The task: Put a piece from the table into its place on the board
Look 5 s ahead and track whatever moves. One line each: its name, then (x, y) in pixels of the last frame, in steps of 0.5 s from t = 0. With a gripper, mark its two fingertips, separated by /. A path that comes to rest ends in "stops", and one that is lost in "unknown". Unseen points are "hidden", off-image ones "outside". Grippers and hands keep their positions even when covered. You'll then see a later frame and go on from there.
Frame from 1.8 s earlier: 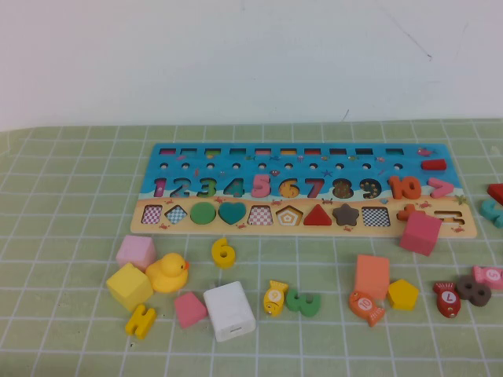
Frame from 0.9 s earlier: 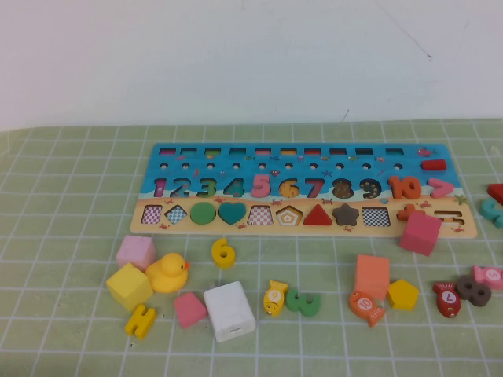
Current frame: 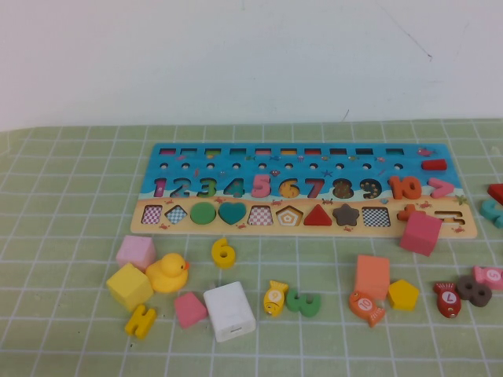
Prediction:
robot's left gripper: outside outside outside outside (139, 144)/(139, 144) (218, 230)/(220, 231) (196, 241)/(230, 250) (206, 251)/(234, 258) (226, 233)/(248, 238) (288, 165)/(308, 170) (280, 174)/(300, 180)

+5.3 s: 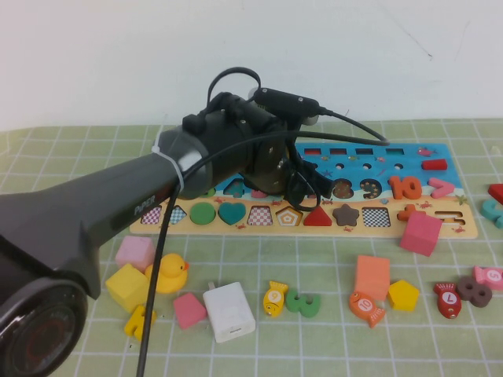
robot's left gripper: (279, 184)/(299, 190) (279, 183)/(299, 189) (279, 183)/(298, 190) (275, 183)/(304, 194) (280, 166)/(304, 174) (280, 172)/(281, 172) (283, 171)/(283, 171) (242, 81)/(242, 81) outside outside outside

